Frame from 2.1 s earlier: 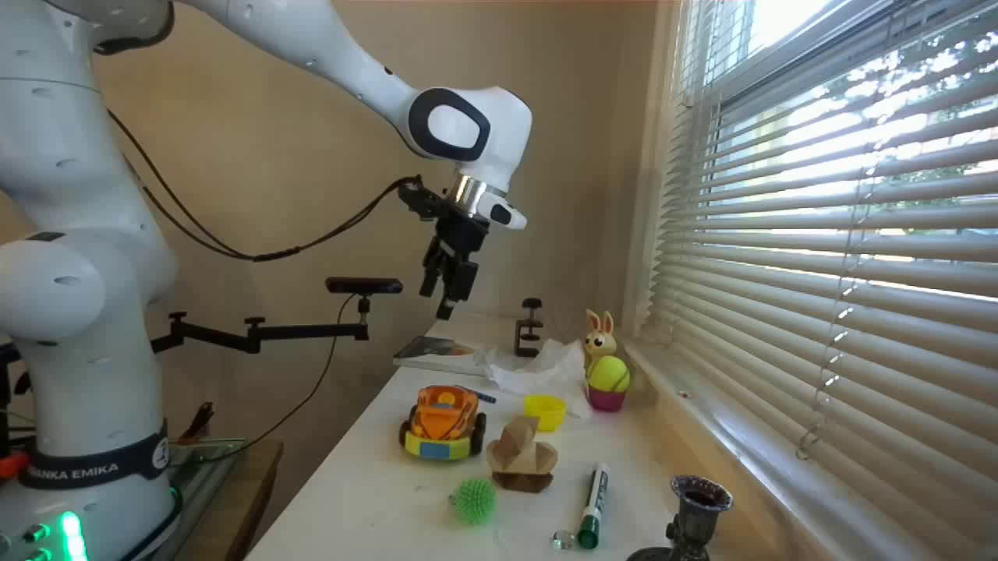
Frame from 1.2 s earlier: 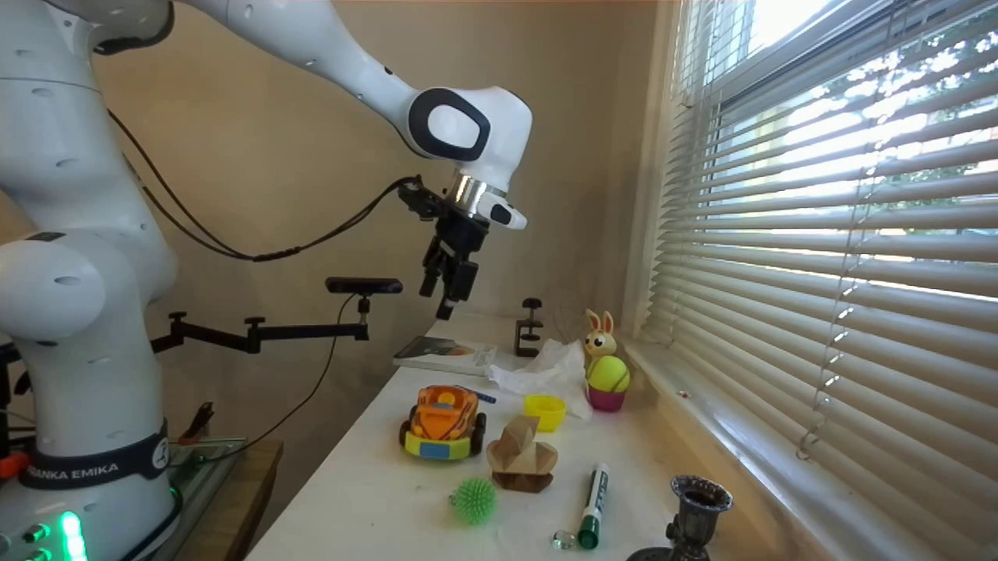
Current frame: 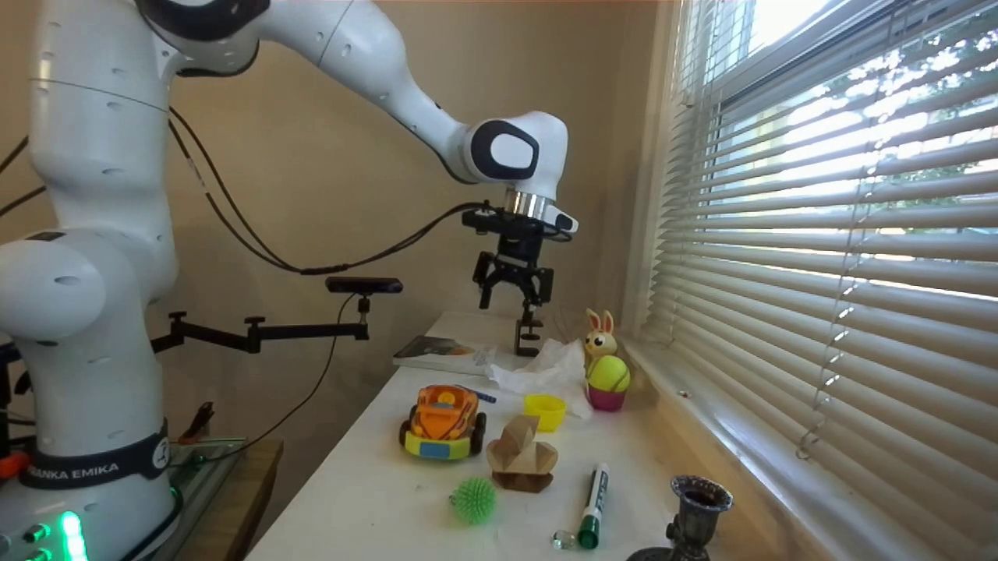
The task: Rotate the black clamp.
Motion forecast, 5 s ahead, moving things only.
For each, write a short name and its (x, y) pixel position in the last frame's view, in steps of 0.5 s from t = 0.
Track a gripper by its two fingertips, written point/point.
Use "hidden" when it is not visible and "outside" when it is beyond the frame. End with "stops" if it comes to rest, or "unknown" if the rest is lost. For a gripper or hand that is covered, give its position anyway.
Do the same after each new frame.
gripper: (524, 325)/(486, 311) (529, 313)/(491, 303) (532, 298)/(493, 290) (535, 307)/(495, 298) (547, 315)/(507, 307) (554, 315)/(514, 309) (554, 314)/(516, 308) (554, 313)/(515, 307) (553, 313)/(515, 306) (556, 312)/(517, 306) (559, 304)/(518, 299)

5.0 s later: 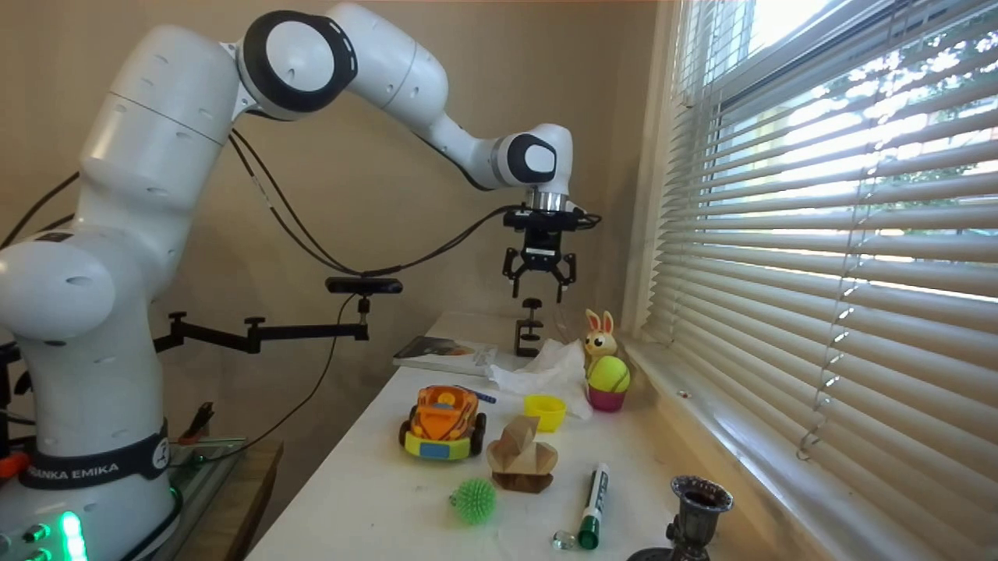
gripper: (559, 304)/(518, 299) (552, 314)/(512, 308) (556, 315)/(517, 311) (557, 310)/(519, 307) (554, 308)/(523, 305) (544, 313)/(529, 311) (543, 313)/(529, 311) (537, 312)/(524, 310) stops

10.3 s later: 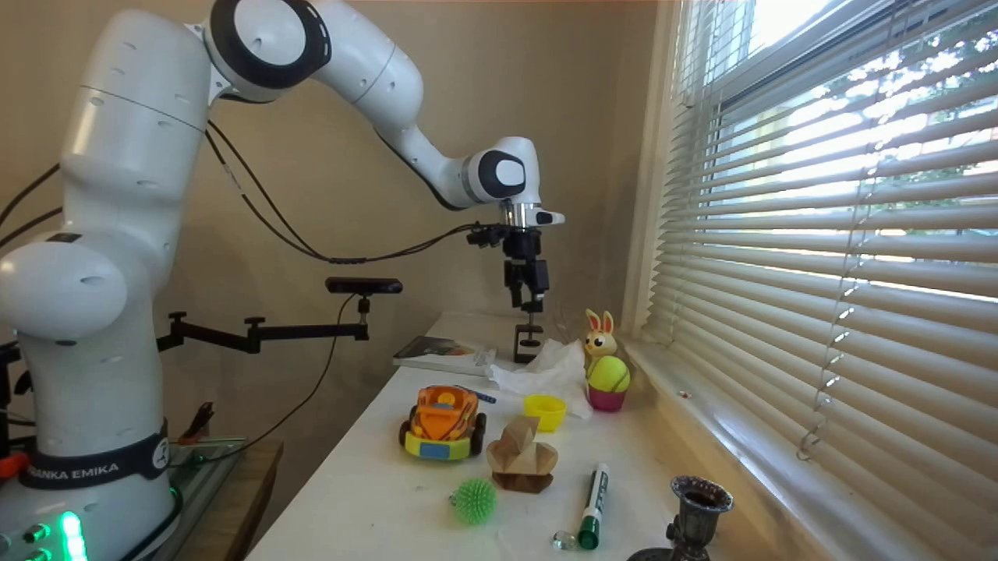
black clamp: (529, 337) (529, 337) (529, 337) (529, 337) (529, 337) (529, 337) (531, 337) (533, 337) (539, 337) (550, 336) (556, 335)
gripper: (538, 312)/(520, 308) (539, 313)/(520, 308) (541, 309)/(523, 304) (535, 312)/(518, 306) (535, 314)/(518, 309) (533, 318)/(523, 315) (529, 319)/(527, 318) (529, 319)/(527, 318) (531, 320)/(530, 319) (538, 320)/(539, 319) (546, 319)/(547, 318)

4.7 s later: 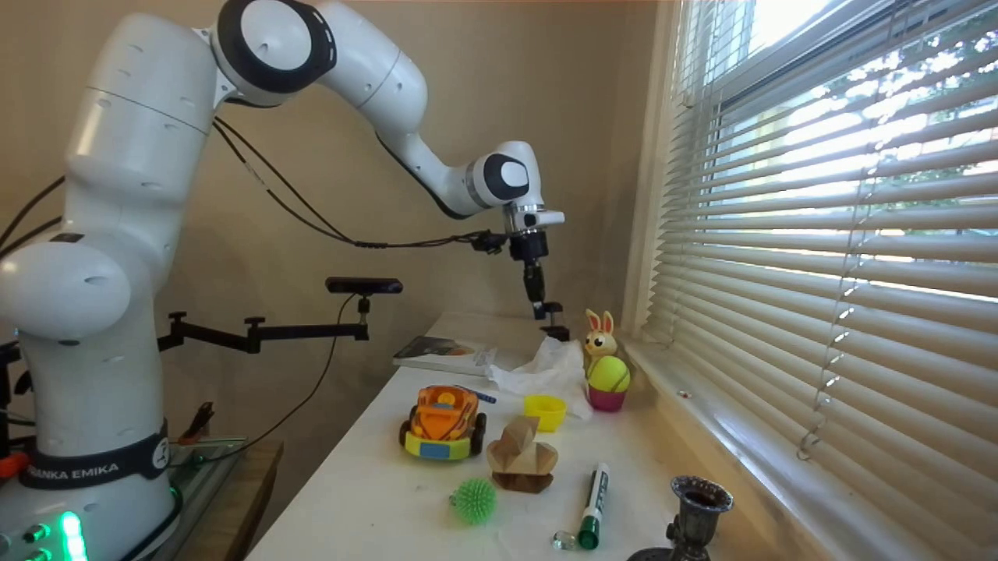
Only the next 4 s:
gripper: (542, 320)/(542, 319) (547, 319)/(548, 318) (548, 318)/(549, 317) (540, 338)/(545, 334) (532, 340)/(542, 331) (516, 322)/(518, 317) (515, 286)/(515, 288) (515, 267)/(517, 269) (503, 269)/(508, 272)

